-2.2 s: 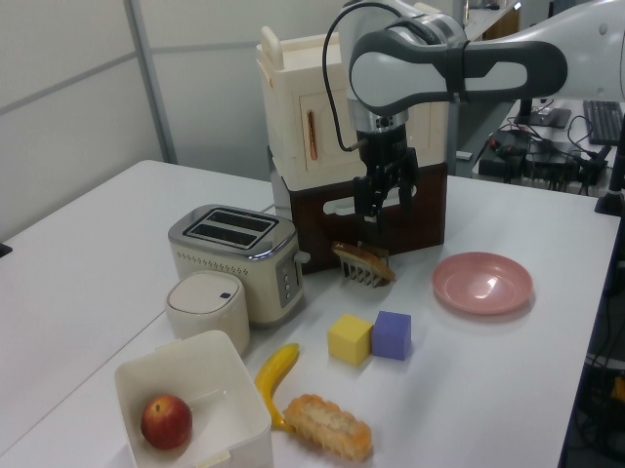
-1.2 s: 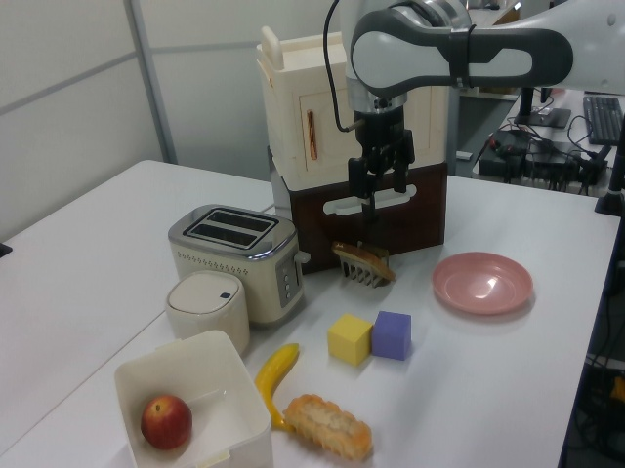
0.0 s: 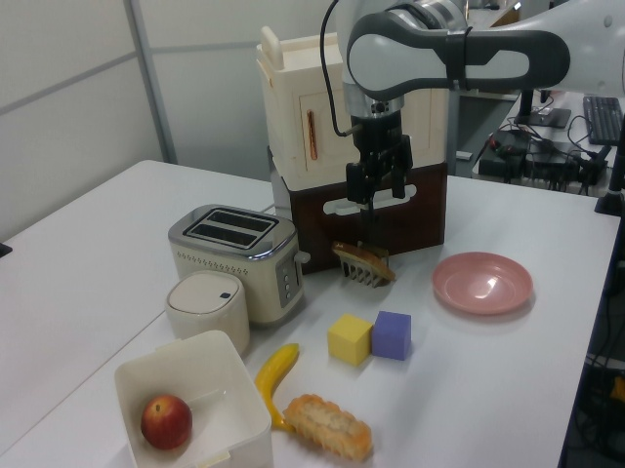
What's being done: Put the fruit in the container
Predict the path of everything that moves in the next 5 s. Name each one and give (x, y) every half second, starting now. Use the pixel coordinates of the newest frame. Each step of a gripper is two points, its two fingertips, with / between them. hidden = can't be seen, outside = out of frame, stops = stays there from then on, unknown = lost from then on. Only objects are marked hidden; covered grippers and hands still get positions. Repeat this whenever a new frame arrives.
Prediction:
red apple: (166, 422) (166, 422) (166, 422) (166, 422) (166, 422) (166, 422) (166, 422) (166, 422) (166, 422) (153, 432) (149, 434)
gripper: (399, 198)/(370, 220) (398, 199)/(369, 221) (388, 218)/(361, 242) (383, 228)/(357, 253) (383, 228)/(357, 253) (371, 226)/(325, 241) (366, 240)/(315, 247) (328, 298)/(277, 305) (301, 334)/(251, 335) (287, 373)/(238, 375) (285, 385)/(236, 387)

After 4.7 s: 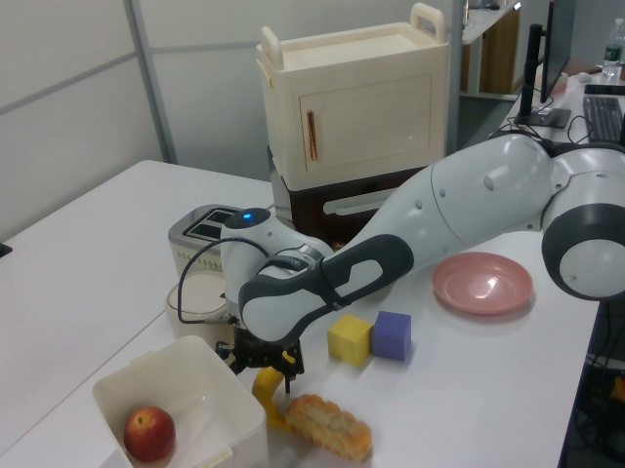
yellow banana: (269, 383) (269, 383) (270, 381) (250, 349) (218, 342) (208, 422) (206, 432) stops
ridged golden bread roll: (328, 426) (328, 426) (342, 417) stops
gripper: (286, 389)/(237, 391) (284, 385)/(238, 387) (273, 374)/(255, 375) (269, 318)/(251, 317) (219, 332)/(198, 331) (218, 369)/(163, 370) (222, 363)/(164, 366) (220, 360)/(162, 363) (226, 353)/(172, 356) (232, 338)/(179, 344) (237, 354)/(188, 368)

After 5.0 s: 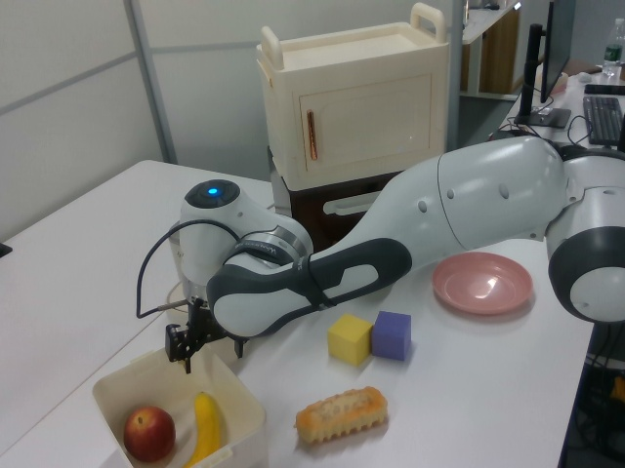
yellow banana: (206, 433) (213, 426) (214, 419) (210, 415) (212, 415) (214, 422) (221, 428) stops
cream plastic container: (183, 413) (187, 410) (184, 405) (174, 403) (174, 404) (185, 406) stops
red apple: (149, 434) (157, 424) (161, 410) (160, 398) (162, 399) (159, 408) (171, 429) (180, 439) stops
gripper: (237, 354)/(189, 368) (229, 352)/(208, 355) (231, 354)/(228, 354) (238, 357)/(233, 357) (256, 356)/(212, 362) (241, 361)/(224, 366) (234, 365)/(233, 366) (233, 367)/(231, 368) (234, 367)/(230, 367) (253, 357)/(209, 366) (264, 326)/(213, 337)

